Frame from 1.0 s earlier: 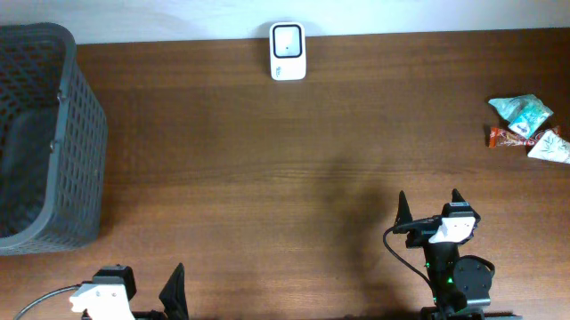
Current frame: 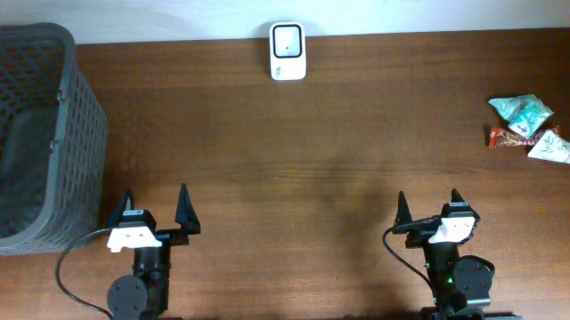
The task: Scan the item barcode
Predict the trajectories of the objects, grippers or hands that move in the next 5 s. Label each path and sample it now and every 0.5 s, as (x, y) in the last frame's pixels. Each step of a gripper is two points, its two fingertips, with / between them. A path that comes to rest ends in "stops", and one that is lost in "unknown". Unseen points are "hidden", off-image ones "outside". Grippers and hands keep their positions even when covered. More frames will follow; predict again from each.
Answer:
robot's left gripper: (131, 191)/(181, 186) (136, 198)/(186, 195) (150, 203)/(199, 205) (143, 205)/(192, 204) stops

